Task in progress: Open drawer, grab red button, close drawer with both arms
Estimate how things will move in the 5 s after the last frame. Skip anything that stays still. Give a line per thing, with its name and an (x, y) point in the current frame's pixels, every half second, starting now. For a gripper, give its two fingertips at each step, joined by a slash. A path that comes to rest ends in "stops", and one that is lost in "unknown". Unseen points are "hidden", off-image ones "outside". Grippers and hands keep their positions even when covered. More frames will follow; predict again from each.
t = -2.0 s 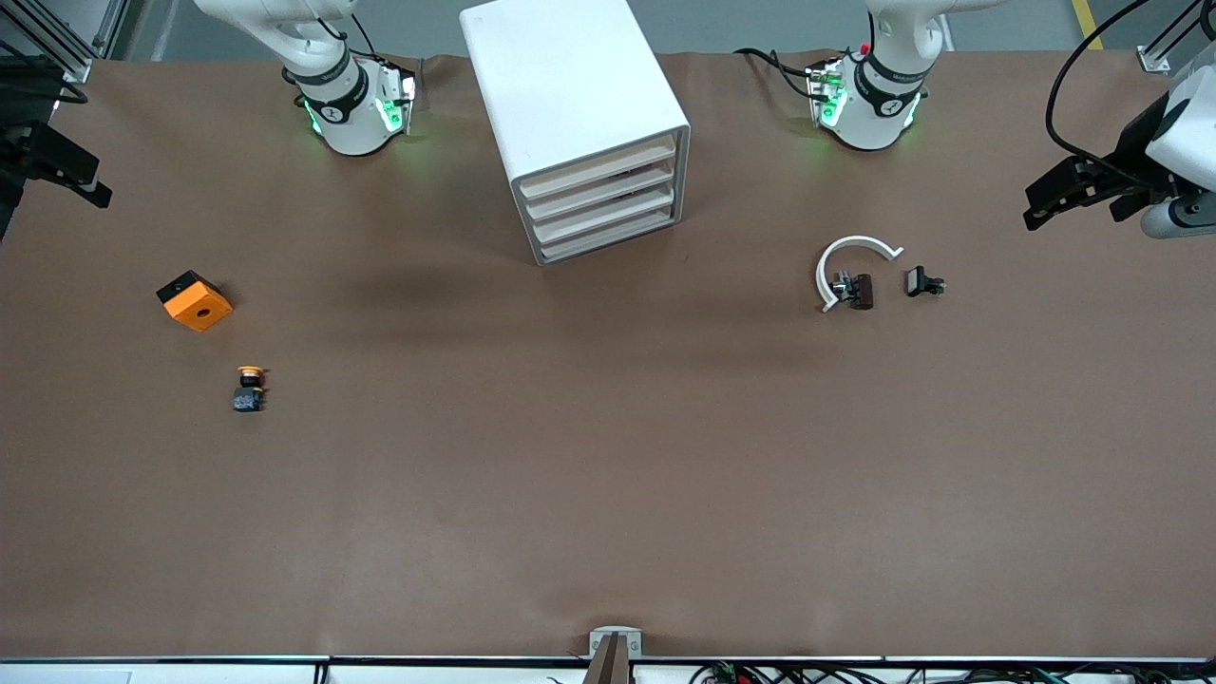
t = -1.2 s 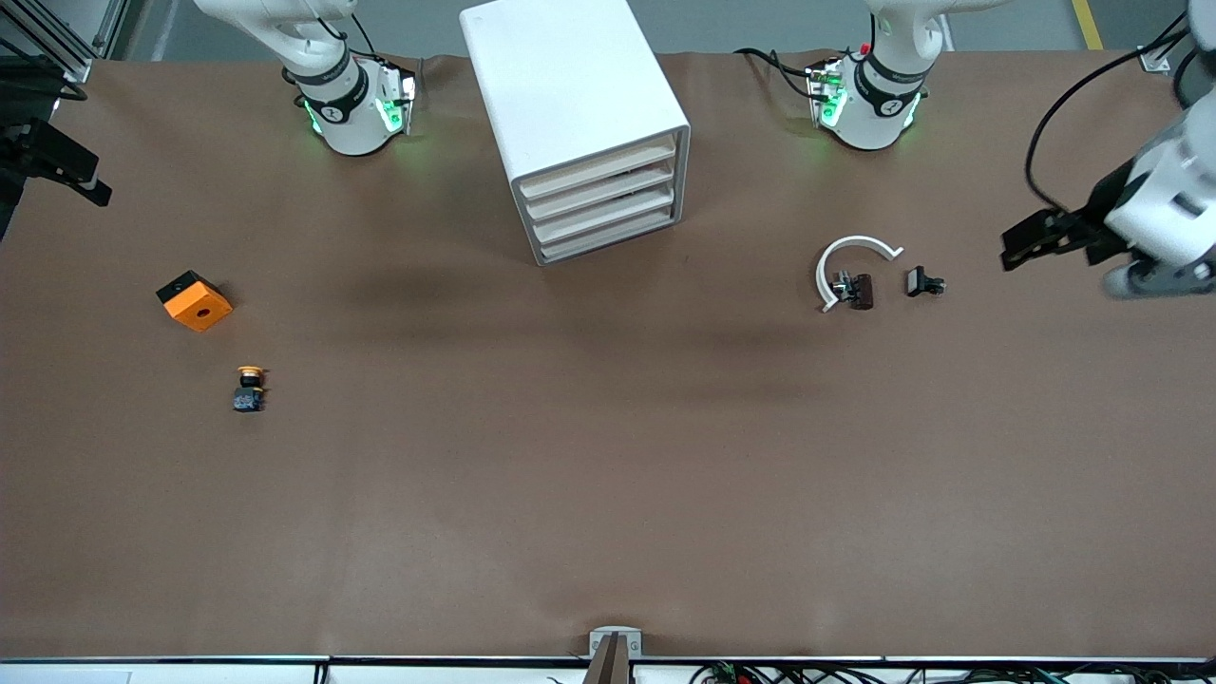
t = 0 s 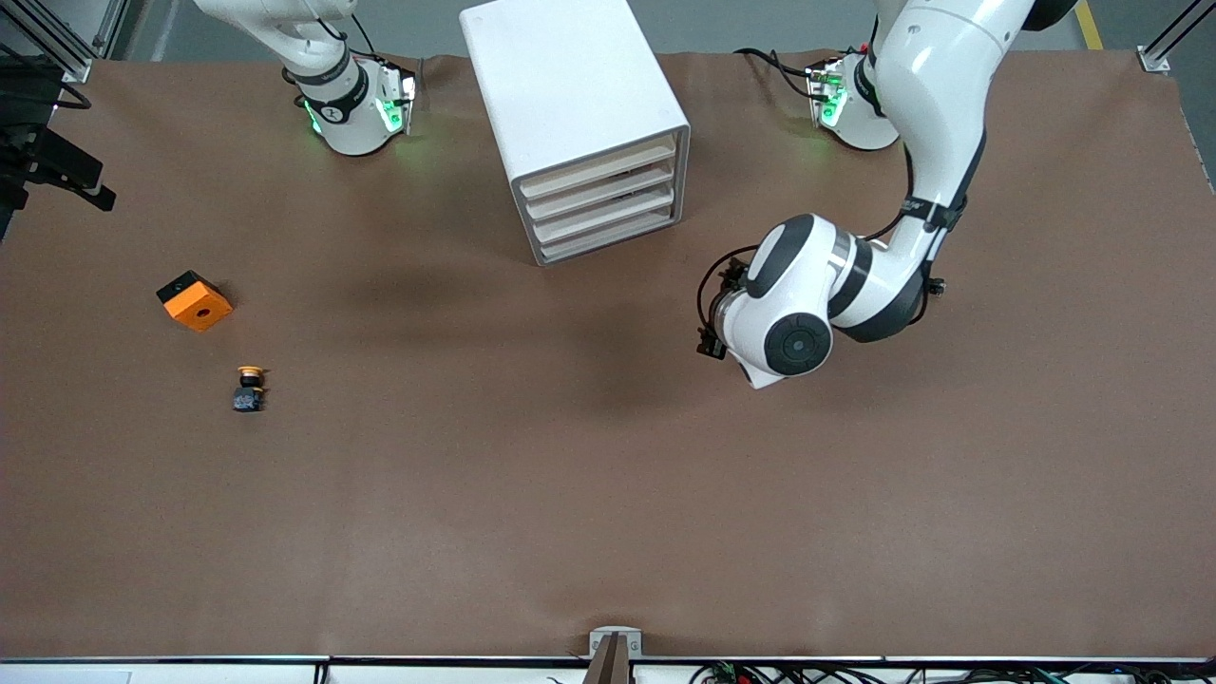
white drawer: (580, 125) (580, 125) (580, 125) (580, 125) (580, 125) (580, 125) (580, 125) (580, 125) (581, 129) (588, 150) (595, 168)
robot's left gripper: (704, 328)/(723, 278) (661, 318)/(661, 266) (622, 294)/(613, 248) (608, 265)/(597, 223) (606, 251)/(596, 214) (602, 231)/(595, 201) (591, 209)/(586, 187) (589, 199)/(587, 190) (589, 199)/(588, 193) (600, 224)/(599, 218) (601, 248)/(599, 242)
robot's right gripper: (29, 203)/(111, 204) (54, 236)/(133, 239) (77, 260)/(153, 263) (88, 271)/(162, 273) (111, 269)/(179, 277) (125, 267)/(192, 279) (164, 260)/(229, 281) (164, 259)/(228, 281) (197, 250)/(257, 282) (292, 234)/(345, 275) (381, 228)/(426, 276)

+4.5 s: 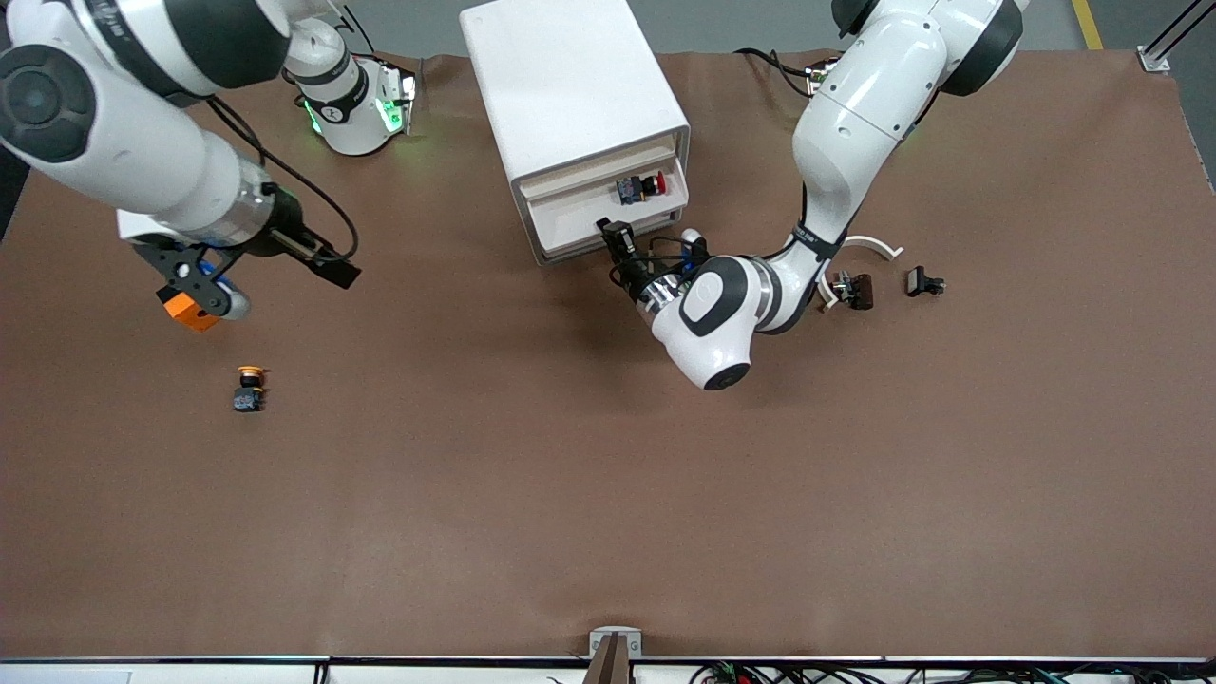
white drawer: (589, 152) (595, 170) (601, 188) (604, 196) stops
red push button: (642, 188) (647, 207) (651, 225) (654, 234) stops
robot's left gripper: (601, 226)/(599, 220) (601, 248)/(599, 243) (607, 265)/(605, 259) (610, 289)/(605, 273) (623, 332)/(611, 289) (718, 370)/(715, 311) (805, 379)/(819, 312) (924, 358)/(971, 311) (1010, 326)/(1079, 303) (1013, 292)/(1083, 279) (972, 267)/(1044, 258)
robot's right gripper: (300, 232)/(353, 274) (390, 229)/(434, 277) (450, 232)/(488, 282) (477, 219)/(513, 270) (493, 212)/(527, 263) (548, 202)/(574, 254) (599, 199)/(622, 250) (622, 206)/(641, 255) (633, 215)/(652, 262) (645, 231)/(654, 251) (653, 229)/(662, 249)

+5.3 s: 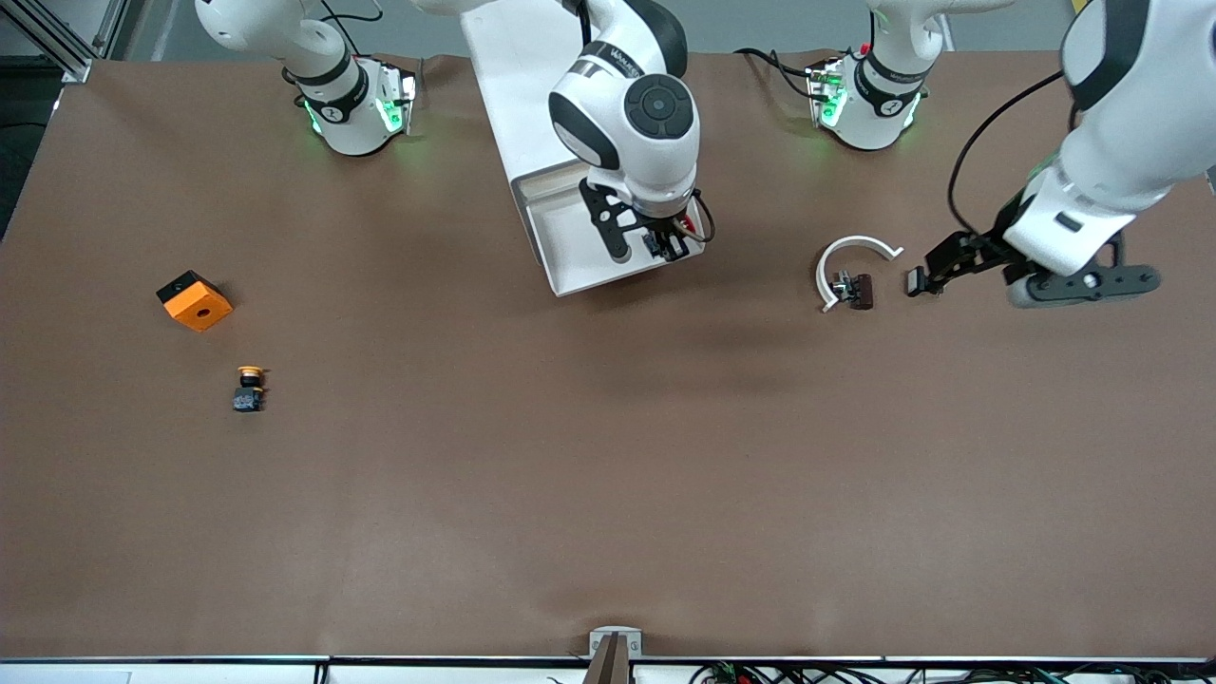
white drawer: (604, 198) (604, 198) (604, 198) (604, 198) (603, 193) (592, 160) (583, 134) stops
red push button: (669, 234) (612, 244) (496, 278) (366, 331) (299, 365) (297, 362) (305, 358) (307, 365) (309, 373) (310, 382) (308, 387)
robot's left gripper: (932, 286)/(1001, 280) (807, 314)/(866, 305) (723, 317)/(776, 306) (668, 303)/(719, 292) (629, 280)/(678, 269) (619, 248)/(669, 239) (601, 222)/(650, 215) (591, 209)/(640, 202) (589, 211)/(637, 200) (634, 279)/(685, 261) (746, 347)/(803, 323)
robot's right gripper: (654, 231)/(664, 251) (600, 240)/(622, 253) (477, 293)/(504, 298) (342, 345)/(370, 348) (288, 386)/(313, 386) (279, 373)/(302, 372) (293, 369)/(316, 368) (293, 385)/(315, 384) (295, 385)/(316, 385) (295, 392)/(316, 392) (293, 395)/(314, 396)

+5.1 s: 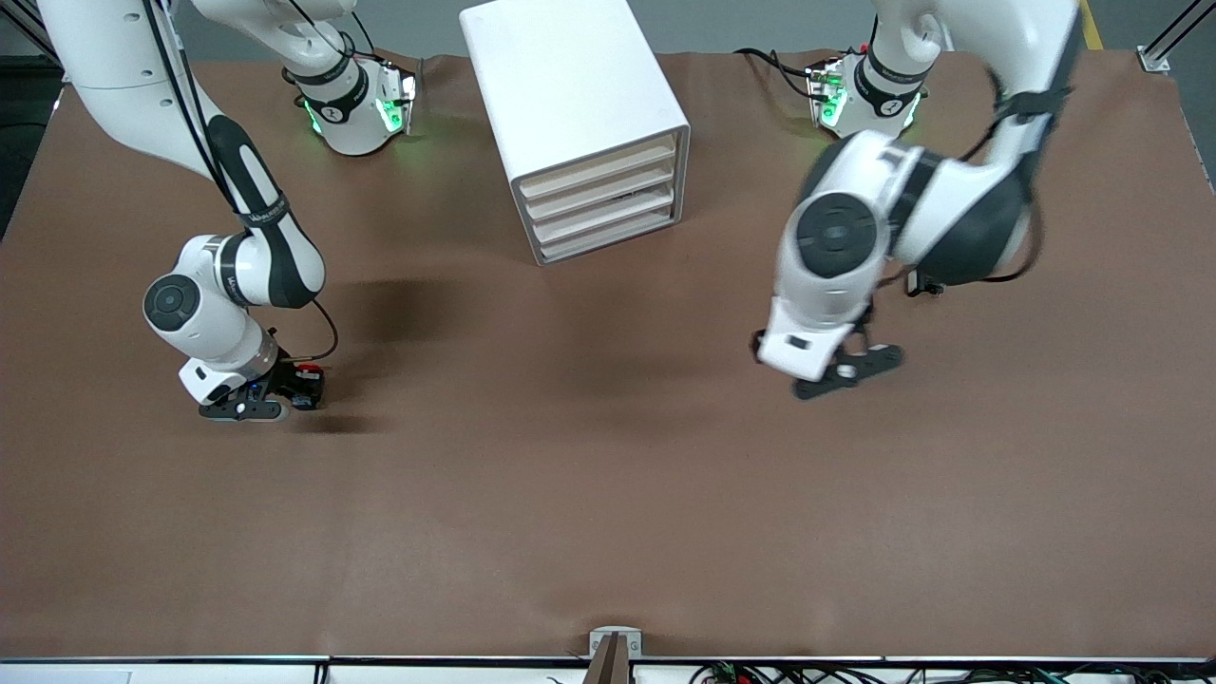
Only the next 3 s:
robot's left gripper: (777, 356)/(838, 333) (927, 369)/(997, 347) (978, 354)/(1054, 334) (1049, 278)/(1129, 264) (1039, 242)/(1119, 229) (1017, 222)/(1096, 211) (1028, 216)/(1111, 212)
robot's right gripper: (292, 396)/(314, 396) (281, 397)/(326, 398) (265, 384)/(315, 385) (200, 344)/(260, 345) (136, 313)/(205, 314) (95, 281)/(169, 283) (60, 260)/(139, 263)

